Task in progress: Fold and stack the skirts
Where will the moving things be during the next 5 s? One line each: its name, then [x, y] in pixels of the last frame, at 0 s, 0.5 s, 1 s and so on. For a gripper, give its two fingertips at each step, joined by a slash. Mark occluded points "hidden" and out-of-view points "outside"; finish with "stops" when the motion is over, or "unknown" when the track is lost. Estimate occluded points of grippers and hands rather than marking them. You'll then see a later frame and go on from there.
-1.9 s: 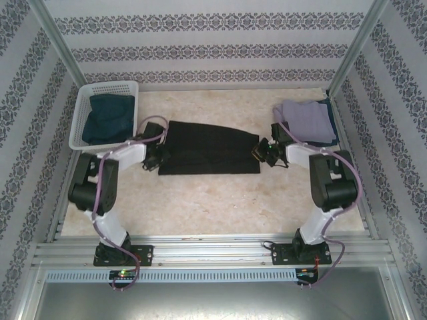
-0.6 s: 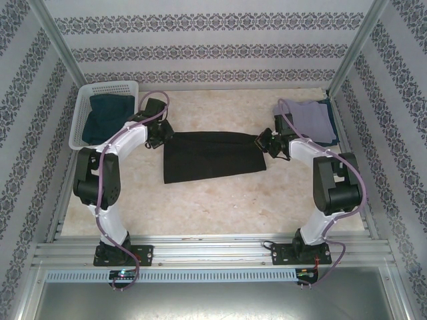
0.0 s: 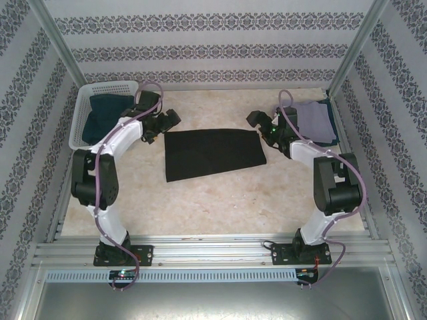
robot's left gripper: [158, 135]/[175, 122] [182, 144]/[198, 132] [173, 145]/[189, 132] [189, 166]/[202, 150] [183, 167]/[195, 150] [175, 153]/[192, 138] [173, 155]/[194, 148] [172, 161]/[191, 153] stops
robot's right gripper: [249, 118]/[260, 132] [221, 126]/[233, 137] [237, 127]/[249, 138] [221, 147]/[232, 161] [247, 148]/[259, 161] [261, 142]/[272, 148] [258, 152]/[266, 157] [256, 154]/[264, 159] [255, 155]/[262, 161] [257, 156]/[258, 157] [243, 148]/[243, 148]

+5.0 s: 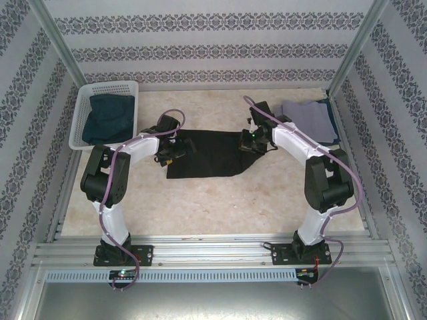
black skirt: [212, 153] [214, 154] [214, 154] [209, 156] [205, 156] [202, 154] [199, 153] [199, 154] [195, 154] [191, 154] [191, 155]
robot's left gripper: [172, 161]/[191, 152] [172, 161]/[191, 152] [170, 161]/[189, 153] [160, 164]/[179, 155] [161, 164]/[179, 155] [161, 164]/[180, 154] [163, 163]/[182, 153] [162, 165]/[181, 156] [162, 166]/[180, 159] [163, 166]/[180, 159] [165, 165]/[182, 156]
robot's right gripper: [243, 148]/[244, 148] [259, 150]/[271, 156] [259, 152]/[270, 163] [248, 154]/[257, 164] [239, 153]/[241, 156] [235, 147]/[236, 147] [206, 144]/[207, 144] [221, 140]/[222, 140] [212, 141]/[214, 141] [191, 139]/[192, 140] [192, 149]/[193, 149]

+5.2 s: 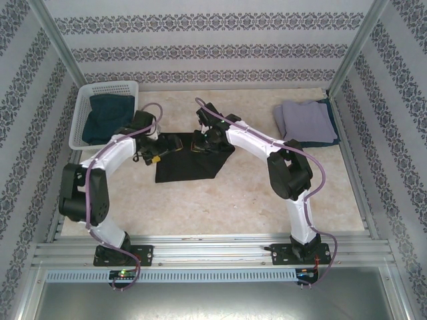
black skirt: [191, 156] [191, 156] [189, 156] [186, 157] [191, 157] [200, 158] stops
robot's left gripper: [160, 159]/[179, 149] [155, 164]/[161, 161] [162, 164]/[162, 164] [162, 164]/[163, 164] [151, 162]/[156, 161] [155, 160]/[161, 158] [194, 157]/[200, 155] [225, 160]/[230, 158] [221, 162]/[225, 160] stops
robot's right gripper: [195, 150]/[196, 150] [195, 149]/[196, 150] [185, 148]/[186, 148] [171, 149]/[173, 149] [205, 154]/[206, 154] [244, 151]/[260, 158] [244, 152]/[258, 162] [245, 156]/[256, 166] [245, 163]/[254, 174] [241, 166]/[251, 179] [242, 166]/[249, 179]

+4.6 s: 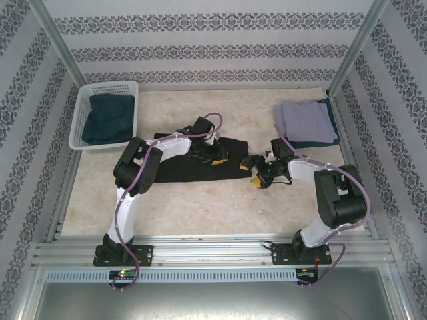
black skirt: [200, 158] [200, 158] [200, 158] [201, 159] [202, 161] [204, 163] [197, 164] [191, 164] stops
robot's left gripper: [221, 162]/[225, 160] [221, 162]/[225, 160] [221, 162]/[225, 160] [221, 162]/[225, 160] [209, 158]/[217, 155] [164, 169]/[170, 167] [171, 168]/[175, 167] [161, 169]/[166, 166] [163, 174]/[168, 171] [170, 172]/[171, 171] [161, 169]/[166, 166]
robot's right gripper: [241, 167]/[251, 180] [242, 166]/[249, 179] [239, 165]/[246, 175] [237, 158]/[238, 160] [242, 163]/[243, 163] [247, 159]/[248, 159] [190, 154]/[190, 153] [192, 166]/[193, 166] [189, 164]/[190, 164] [187, 157]/[188, 157] [170, 168]/[188, 164]

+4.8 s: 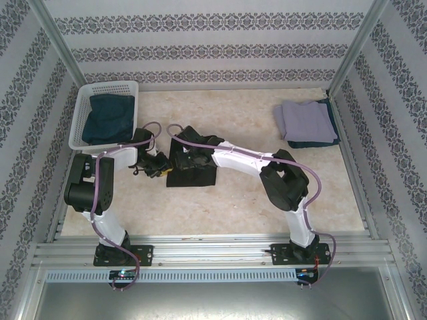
black skirt: [192, 162] [194, 164] [195, 166] [197, 166] [199, 165] [200, 164] [201, 162] [232, 142] [284, 109] [305, 117] [302, 119]
robot's left gripper: [168, 171]/[171, 169] [153, 163]/[160, 158] [182, 176]/[186, 173] [182, 156]/[188, 154] [185, 169]/[191, 166] [183, 176]/[189, 173] [184, 175]/[190, 172] [172, 163]/[187, 153] [162, 161]/[180, 148] [156, 160]/[175, 148] [136, 145]/[157, 131]
robot's right gripper: [180, 162]/[185, 162] [187, 133]/[206, 133] [181, 141]/[195, 148] [203, 157]/[219, 167] [214, 144]/[229, 144] [213, 154]/[228, 157] [211, 162]/[212, 162] [241, 141]/[241, 140] [292, 106]/[293, 106] [324, 119]/[324, 119] [324, 112]/[347, 114]

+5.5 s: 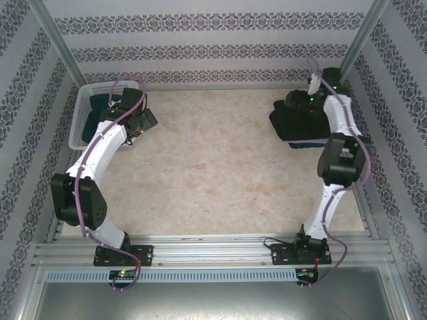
dark blue denim skirt: [109, 119] [109, 119] [109, 119] [114, 122] [123, 118] [198, 138] [243, 179] [239, 175] [228, 160] [220, 148] [220, 148]
robot's left gripper: [126, 135]/[147, 122] [110, 132]/[131, 118] [108, 117]/[126, 105] [122, 122]/[123, 121] [99, 74]/[101, 73] [194, 108]/[207, 110] [174, 150]/[197, 146] [186, 184]/[194, 180] [179, 116]/[189, 111] [157, 160]/[174, 153] [162, 164]/[169, 158]
robot's right gripper: [290, 102]/[309, 108] [297, 116]/[317, 122] [293, 97]/[313, 107] [287, 106]/[306, 116] [280, 100]/[298, 111] [277, 107]/[292, 118] [256, 131]/[271, 141] [232, 158]/[249, 168] [217, 132]/[231, 145] [260, 146]/[276, 160] [259, 167]/[276, 181]

